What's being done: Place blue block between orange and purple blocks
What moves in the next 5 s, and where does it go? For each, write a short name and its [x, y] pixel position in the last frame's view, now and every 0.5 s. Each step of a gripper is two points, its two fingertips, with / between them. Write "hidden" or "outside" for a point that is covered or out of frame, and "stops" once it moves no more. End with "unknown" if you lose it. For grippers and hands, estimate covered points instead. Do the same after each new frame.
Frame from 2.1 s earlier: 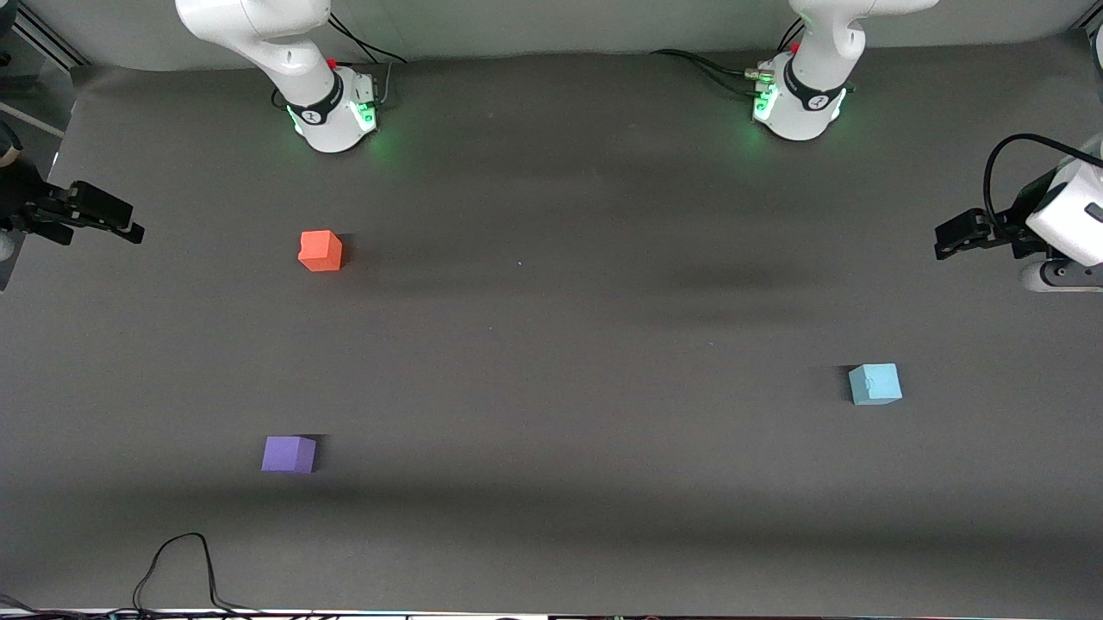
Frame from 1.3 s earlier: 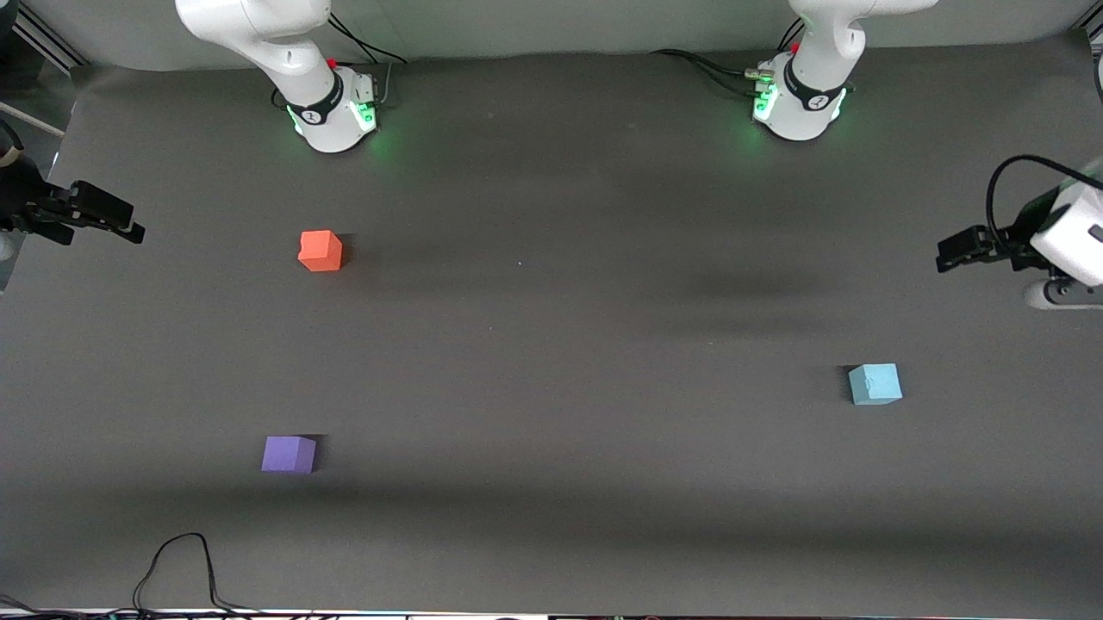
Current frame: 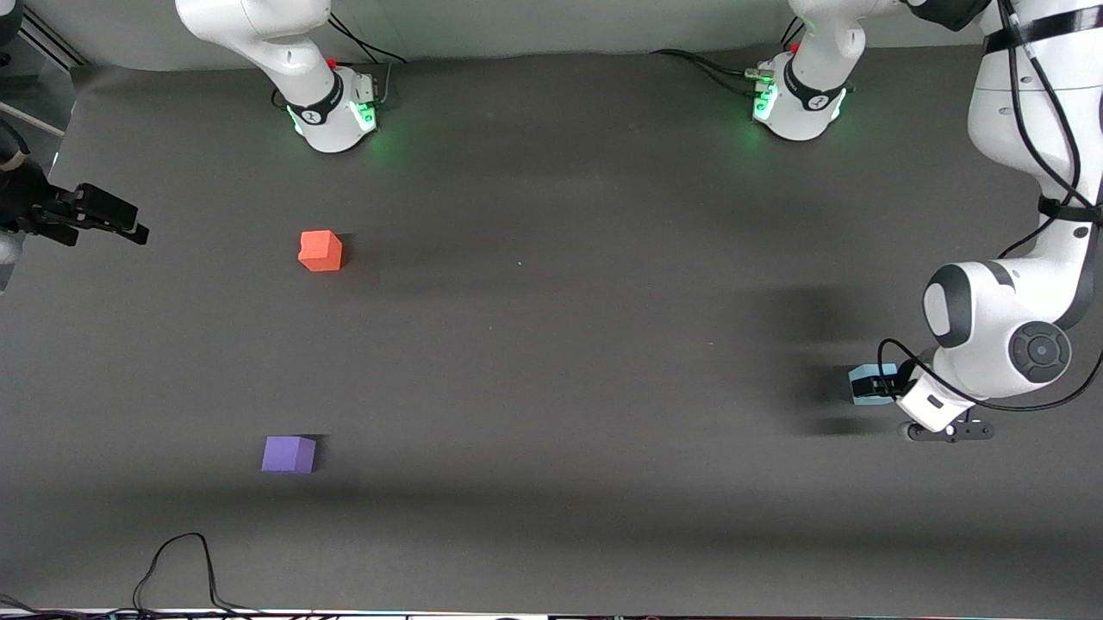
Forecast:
light blue block: [875, 384] [875, 384] [882, 390] [847, 378] [787, 355] [642, 307] [547, 291] [529, 313] stops
robot's left gripper: [859, 392]/[908, 390] [849, 378]/[895, 376] [860, 380]/[886, 379] [908, 363]/[939, 361] [817, 348]/[851, 343] [604, 294]/[636, 289] [518, 288]/[546, 287] [512, 304]/[537, 302] [512, 307]/[539, 305] [505, 309]/[552, 304] [648, 366]/[704, 352]
robot's right gripper: [78, 239]/[143, 238] [72, 235]/[136, 233] [74, 235]/[139, 232] [74, 234]/[139, 231] [73, 234]/[138, 231] [75, 235]/[140, 232] [75, 235]/[140, 232] [84, 240]/[147, 237] [94, 245]/[157, 241] [107, 247]/[170, 242] [175, 240]/[239, 233]

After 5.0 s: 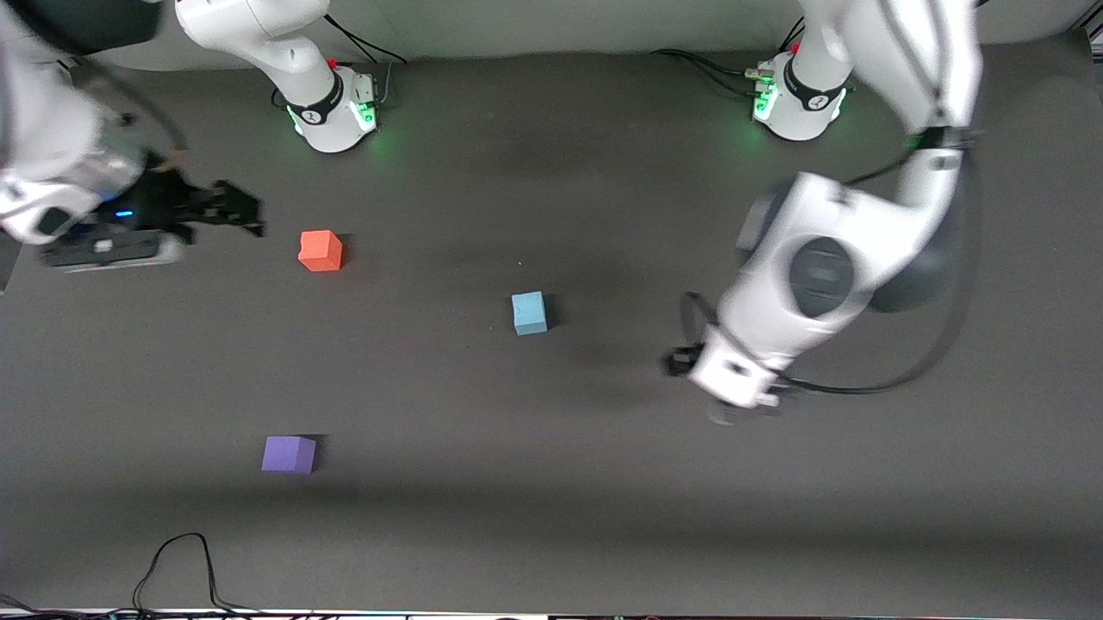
light blue block: [529, 313] [529, 313] [529, 313] [529, 313] [529, 313] [529, 314] [529, 316] [528, 316] [468, 271] [366, 254] [288, 283]
robot's left gripper: [673, 369]/[729, 356] [841, 339]/[899, 330] [918, 280]/[984, 279] [930, 254]/[1000, 256] [932, 252]/[1003, 255] [926, 252]/[998, 256] [931, 248]/[1003, 252] stops
robot's right gripper: [193, 238]/[257, 231] [400, 210]/[465, 209] [487, 214]/[548, 215] [493, 269]/[545, 264] [504, 286]/[549, 280] [505, 306]/[548, 301] [515, 312]/[549, 308] [514, 317]/[539, 315] [448, 251]/[482, 249] [365, 244]/[403, 241] [244, 285]/[282, 282]

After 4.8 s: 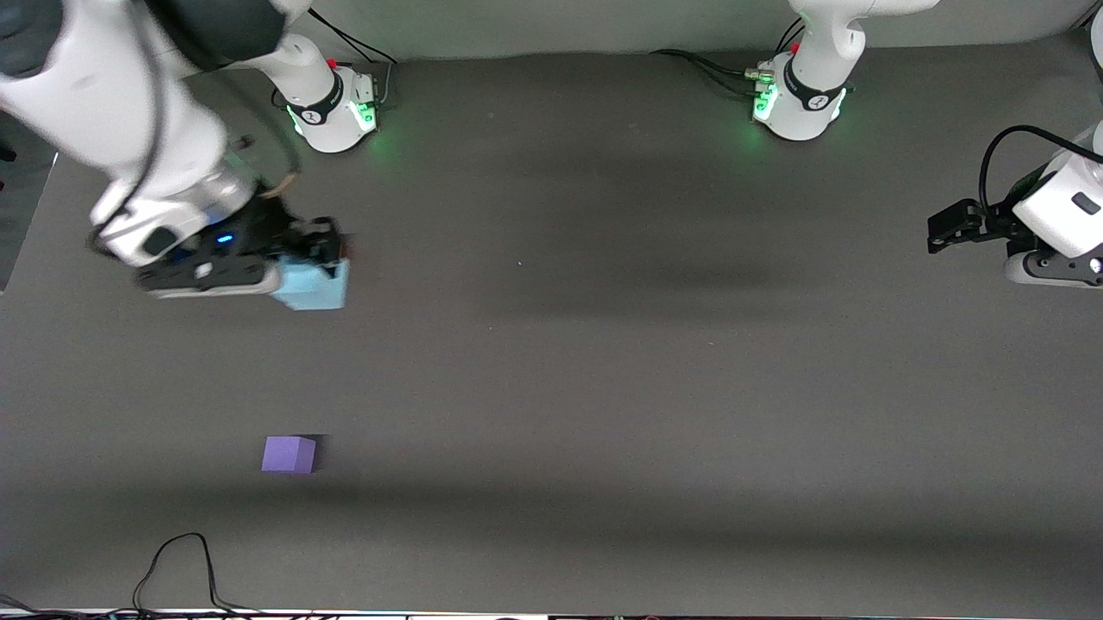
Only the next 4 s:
light blue block: [312, 282] [242, 285] [203, 298] [266, 328] [286, 349] [305, 355] stops
robot's right gripper: [298, 272]/[336, 270] [170, 288]/[204, 285] [192, 292]/[223, 290] [255, 323]/[281, 321] [275, 346]/[299, 345] [293, 351]/[315, 350] [294, 354]/[327, 354] [223, 333]/[274, 329] [135, 268]/[198, 258]

